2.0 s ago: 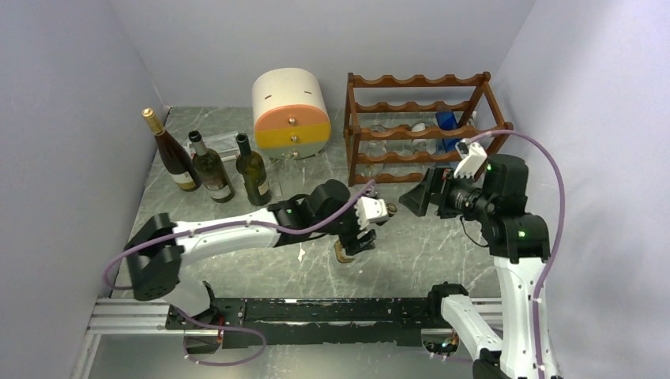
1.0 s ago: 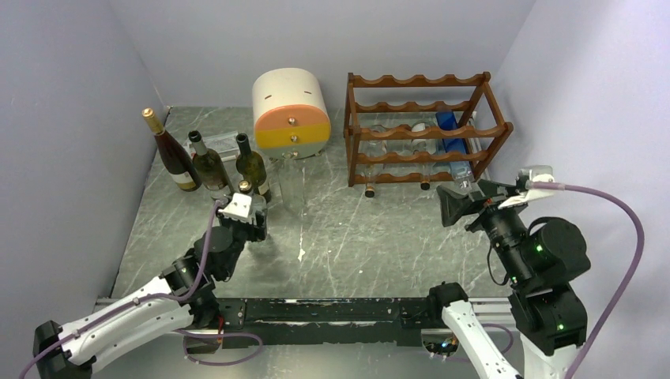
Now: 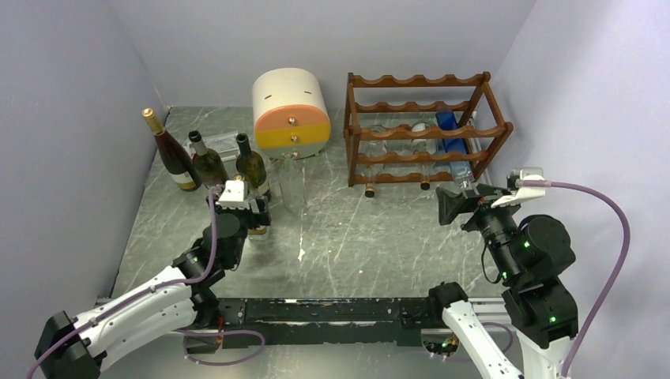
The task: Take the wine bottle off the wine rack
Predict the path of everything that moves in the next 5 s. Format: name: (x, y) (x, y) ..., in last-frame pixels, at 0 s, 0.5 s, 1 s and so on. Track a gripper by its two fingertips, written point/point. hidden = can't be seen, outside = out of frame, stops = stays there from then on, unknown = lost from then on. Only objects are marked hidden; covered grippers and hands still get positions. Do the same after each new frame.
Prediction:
blue square bottle: (454, 149) (454, 149) (454, 149) (454, 149) (454, 149) (454, 149) (454, 149) (454, 149) (454, 148) (455, 150) (458, 163)
robot's left gripper: (234, 194)/(264, 195) (208, 180)/(243, 177) (203, 133)/(244, 143) (248, 121)/(286, 141) (229, 130)/(269, 150) (223, 134)/(264, 152) (223, 134)/(264, 152) (225, 134)/(265, 152) (228, 135)/(268, 153) stops
robot's right gripper: (440, 186)/(478, 183) (427, 177)/(463, 177) (400, 187)/(430, 192) (436, 191)/(454, 212) (453, 178)/(462, 200) (459, 179)/(467, 199) (457, 176)/(464, 195) (459, 164)/(465, 183) (456, 162)/(461, 179) (455, 166)/(459, 179) (457, 179)/(462, 191)

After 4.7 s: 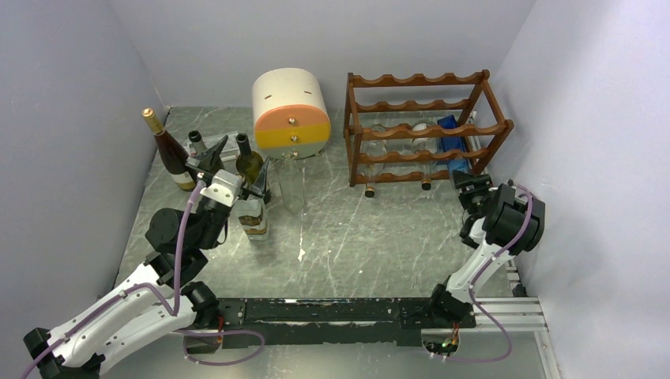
blue square bottle: (455, 153) (461, 173) (470, 183) (476, 189) (465, 198) (459, 201) (456, 202) (452, 205) (450, 216) (448, 227) (430, 227)
robot's left gripper: (230, 135)/(269, 154) (234, 138)/(272, 157) (238, 141)/(275, 160) (242, 142)/(278, 160) (239, 141)/(276, 160) (238, 141)/(274, 159) (237, 142)/(274, 160) (239, 142)/(275, 161) (240, 142)/(276, 161) (242, 143)/(278, 161) (274, 151)/(302, 180)
robot's right gripper: (455, 172)/(460, 184) (460, 189)/(466, 202) (469, 196)/(478, 211) (478, 190)/(488, 209) (459, 207)/(470, 225) (449, 212)/(459, 230) (444, 214)/(454, 233) (430, 221)/(440, 238) (420, 231)/(431, 248) (422, 245)/(432, 264) (414, 233)/(424, 252)

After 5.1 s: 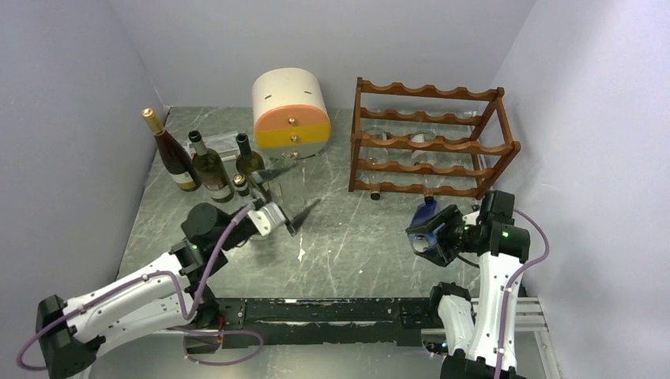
blue square bottle: (423, 226) (390, 222) (379, 231) (365, 229) (335, 220) (298, 209) (291, 205) (290, 205) (292, 213) stops
robot's left gripper: (299, 164)/(321, 198) (366, 217)/(375, 254) (389, 217)/(402, 246) (378, 218)/(392, 237) (328, 199)/(349, 212) (289, 189)/(312, 195) (284, 186)/(306, 191) (282, 186)/(304, 190) (279, 186)/(311, 195) (287, 184)/(318, 198) (279, 182)/(307, 203)
robot's right gripper: (409, 231)/(417, 251) (396, 221)/(404, 240) (388, 229)/(399, 247) (383, 217)/(402, 237) (405, 181)/(436, 180) (424, 201)/(460, 199) (430, 198)/(464, 192) (422, 190)/(456, 184) (414, 183)/(448, 177) (413, 180)/(447, 173) (408, 176)/(441, 170)

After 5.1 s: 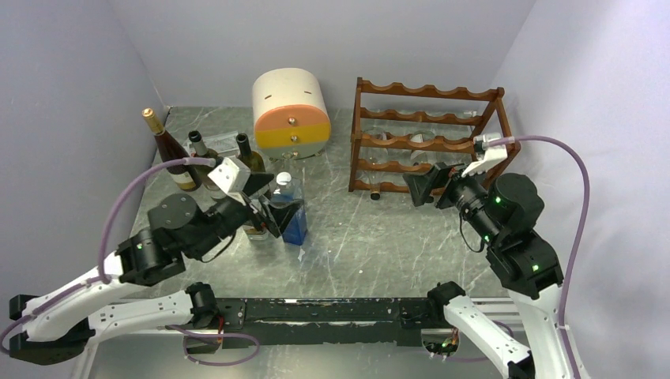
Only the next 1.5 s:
robot's left gripper: (274, 174)/(302, 198) (267, 134)/(301, 160) (167, 89)/(206, 93) (160, 115)/(203, 127)
robot's right gripper: (406, 173)/(439, 167) (401, 158)/(436, 158) (418, 134)/(453, 139) (441, 136)/(480, 141)

